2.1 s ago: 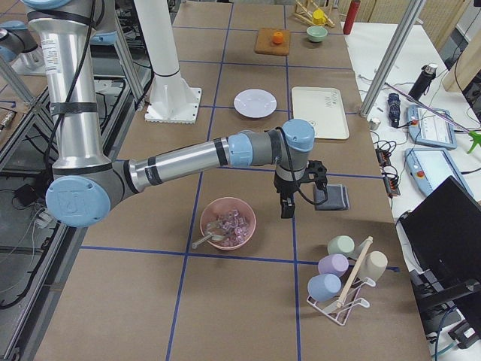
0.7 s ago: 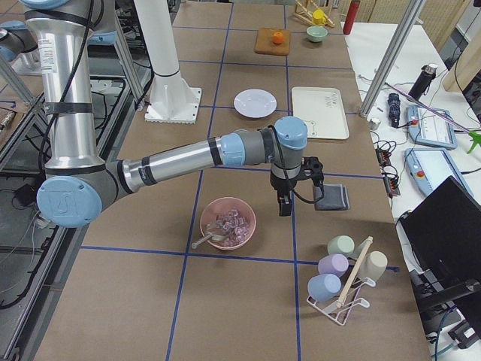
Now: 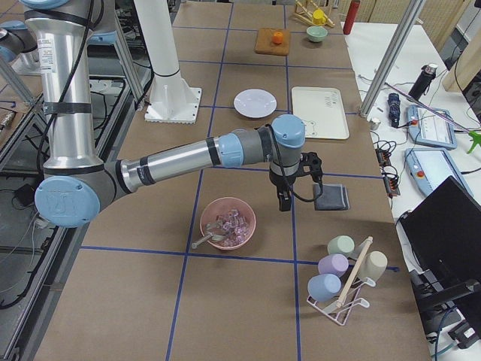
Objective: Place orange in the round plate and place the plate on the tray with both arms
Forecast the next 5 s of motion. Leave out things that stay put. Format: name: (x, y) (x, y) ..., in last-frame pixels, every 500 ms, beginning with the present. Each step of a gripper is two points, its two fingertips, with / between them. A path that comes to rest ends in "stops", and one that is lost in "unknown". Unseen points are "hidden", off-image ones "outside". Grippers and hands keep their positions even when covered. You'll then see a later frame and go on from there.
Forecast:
orange: (278, 38) (278, 38) (278, 38) (278, 38) (278, 38) (277, 38) (277, 39) (276, 43) (276, 48) (268, 67) (260, 83)
robot's left gripper: outside/(274, 6) (284, 13)/(279, 19) (287, 27)/(282, 34) (285, 32)/(280, 39) (285, 33)/(280, 40) (283, 34)/(279, 41) (281, 36)/(277, 43) (278, 38)/(274, 43) (281, 45)/(279, 49) (270, 69)/(271, 75) (256, 87)/(257, 94)
robot's right gripper: (278, 185)/(283, 209) (277, 182)/(282, 206) (276, 181)/(281, 204) (276, 180)/(282, 203) (277, 178)/(282, 201) (278, 177)/(283, 200) (278, 177)/(282, 199) (278, 176)/(281, 198) (280, 173)/(283, 195) (279, 169)/(282, 191) (278, 166)/(281, 188)

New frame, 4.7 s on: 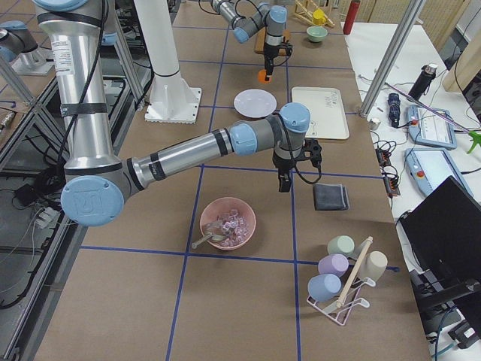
orange: (264, 76) (258, 87) (251, 98) (251, 102) (254, 105) (255, 106) hidden hidden hidden hidden (256, 104)
robot's left gripper: (266, 76)/(266, 82) (252, 93)/(253, 100) (252, 98)/(252, 106) (254, 101)/(254, 108) (255, 100)/(256, 109) (259, 92)/(260, 101) (268, 71)/(269, 79) (278, 55)/(278, 62) stops
robot's right gripper: (279, 168)/(282, 190) (278, 166)/(281, 188) (278, 166)/(281, 188) (277, 167)/(280, 189) (279, 166)/(282, 188) (283, 155)/(285, 176) (275, 134)/(274, 153) (262, 111)/(257, 128) (257, 105)/(250, 122) (253, 105)/(247, 121) (253, 105)/(247, 121)

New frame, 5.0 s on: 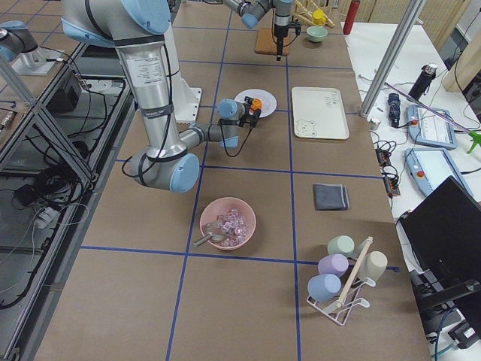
orange: (256, 105) (257, 103) (257, 101) (265, 98) (274, 95) (283, 91) (299, 94) (318, 101) (325, 105) stops
round white plate: (256, 103) (257, 101) (257, 100) (263, 97) (271, 95) (279, 92) (293, 94) (311, 100) (318, 103) (319, 106) (319, 108)
robot's right gripper: (252, 106)/(246, 121) (255, 105)/(250, 118) (254, 106)/(252, 113) (254, 105)/(253, 106) (258, 97)/(258, 98) (270, 96)/(269, 97) (287, 100)/(287, 100) (304, 102)/(304, 103) (310, 105)/(309, 106) (307, 102)/(305, 104) (293, 92)/(285, 103)

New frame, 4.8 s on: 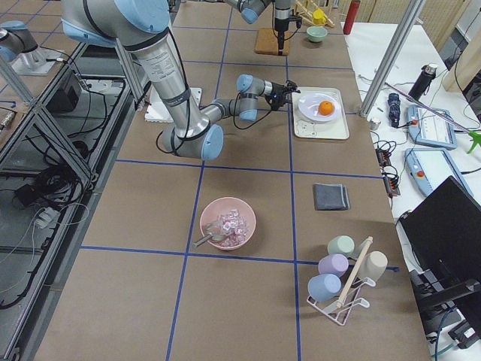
robot's left gripper: (280, 49)/(280, 56) (281, 49)/(280, 56) (283, 46)/(283, 53) (290, 35)/(288, 43) (293, 17)/(289, 25) outside/(285, 5) outside stops
robot's right gripper: (300, 94)/(293, 103) (281, 96)/(272, 111) (282, 106)/(277, 124) (301, 126)/(301, 144) (301, 154)/(308, 173) (281, 183)/(290, 205) (275, 189)/(284, 213) (276, 186)/(285, 210) (278, 184)/(287, 206) stops

